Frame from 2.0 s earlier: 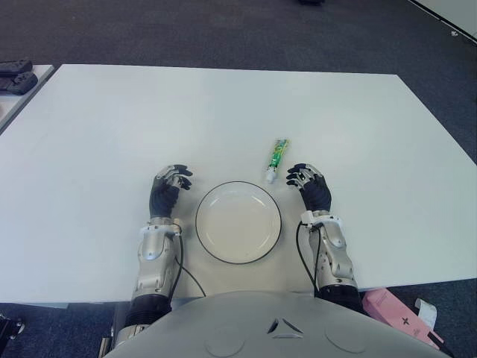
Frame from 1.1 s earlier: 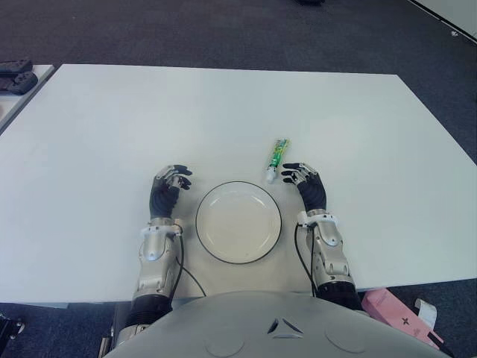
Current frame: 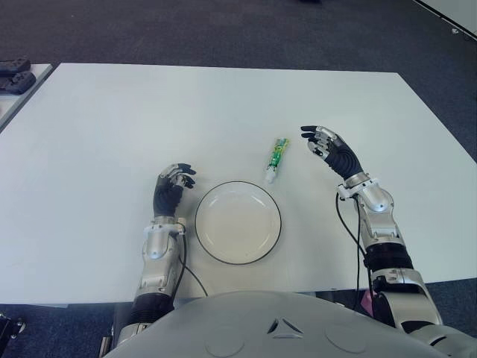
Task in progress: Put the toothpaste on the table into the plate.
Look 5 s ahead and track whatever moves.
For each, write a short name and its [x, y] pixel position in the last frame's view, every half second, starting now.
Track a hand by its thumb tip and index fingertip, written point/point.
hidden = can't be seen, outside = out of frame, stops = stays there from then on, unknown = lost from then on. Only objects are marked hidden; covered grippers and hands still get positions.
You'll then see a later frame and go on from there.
left robot hand: [183, 176]/[196, 173] [183, 176]/[196, 173] [183, 175]/[195, 172] [183, 174]/[195, 171] [183, 174]/[195, 171] [182, 175]/[195, 172] [181, 177]/[193, 173] [178, 180]/[191, 175] [173, 184]/[186, 179] stops
right robot hand: [309, 142]/[300, 128] [303, 143]/[293, 126] [296, 146]/[285, 127] [290, 150]/[277, 131] [288, 160]/[273, 143] [287, 168]/[270, 154] [286, 172]/[267, 158] [282, 173]/[264, 160] [279, 172]/[260, 159] [278, 169]/[260, 157] [276, 166]/[261, 156]

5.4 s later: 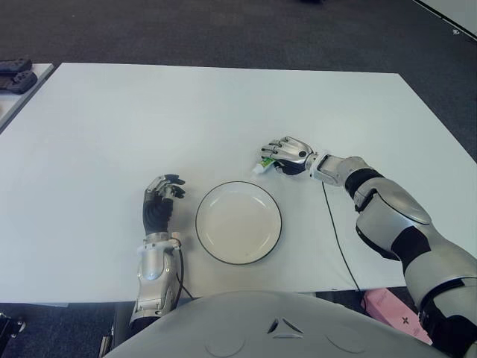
green toothpaste tube: [274, 158] [278, 155] [282, 152] [287, 148] [280, 146] [274, 143] [265, 152] [258, 168] [254, 188] [253, 207] [248, 219]
right robot hand: [275, 164]/[261, 154] [278, 159]/[266, 150] [281, 155]/[271, 146] [283, 150]/[277, 142] [278, 146]/[268, 139] [272, 142]/[259, 136] [268, 155]/[251, 151] [266, 171]/[244, 169] [263, 190]/[242, 193] [259, 209]/[244, 216] [254, 221]/[232, 214]

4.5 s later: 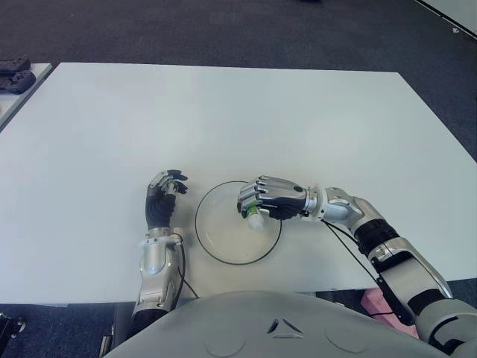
green toothpaste tube: [253, 207] [248, 219] [248, 223] [251, 219] stops
white plate with dark rim: [238, 222] [239, 221] [240, 219] [243, 216] stops
right robot hand: [259, 209]/[244, 216] [254, 221]/[232, 214] [260, 239]/[225, 209] [261, 245]/[224, 203] [255, 233]/[226, 190] [247, 203]/[233, 162] [257, 177]/[251, 149] [269, 159]/[269, 142] [283, 158]/[284, 146] [290, 166]/[290, 157] [292, 169]/[293, 160]

